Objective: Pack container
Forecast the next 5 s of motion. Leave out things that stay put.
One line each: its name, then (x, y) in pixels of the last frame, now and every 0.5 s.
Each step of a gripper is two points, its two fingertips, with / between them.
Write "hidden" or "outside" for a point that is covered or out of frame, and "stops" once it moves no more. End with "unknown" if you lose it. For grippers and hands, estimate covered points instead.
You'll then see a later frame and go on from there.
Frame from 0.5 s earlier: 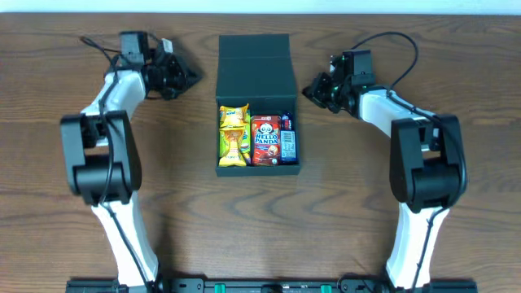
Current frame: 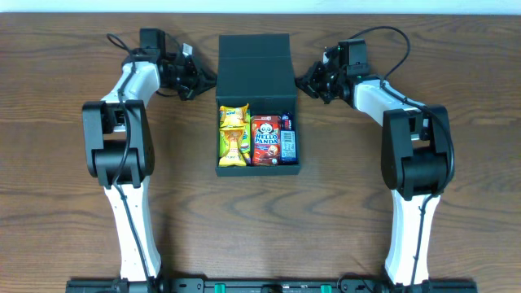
dark green hinged box: (257, 106) (260, 97) (264, 88) (264, 93) (262, 107) (260, 122) (259, 133) stops
left gripper: (217, 81)/(217, 79) (220, 71)/(220, 69) (223, 61)/(223, 59) (221, 71)/(221, 68) (212, 83)/(212, 80) (203, 92)/(202, 89) (195, 100)/(194, 96) (196, 102)/(194, 98) (196, 103)/(195, 99) (196, 104)/(195, 100) (198, 130)/(188, 125)
right gripper: (296, 83)/(296, 81) (302, 78)/(302, 70) (308, 73)/(309, 59) (310, 77)/(312, 61) (313, 87)/(315, 73) (318, 89)/(320, 81) (321, 95)/(321, 91) (308, 113)/(309, 108) (297, 111)/(298, 106) (299, 108)/(300, 104) (311, 129)/(313, 126)

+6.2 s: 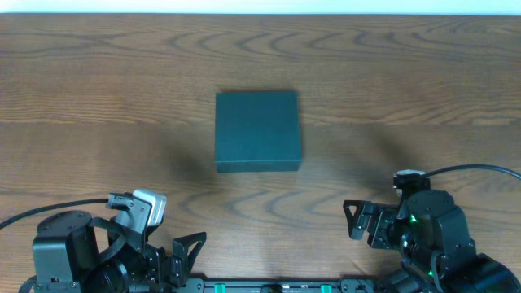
left gripper: (205, 235)/(161, 220) (185, 218)/(120, 210) (168, 201)/(91, 202) (162, 188)/(97, 197) (156, 177)/(101, 194) stops
right gripper: (345, 203)/(352, 205) (345, 203)/(352, 205) (345, 203)/(352, 205) (345, 203)/(352, 205) (345, 203)/(352, 205) (345, 203)/(352, 205) (350, 203)/(358, 209) (348, 206)/(359, 218) (335, 212)/(345, 223) stops

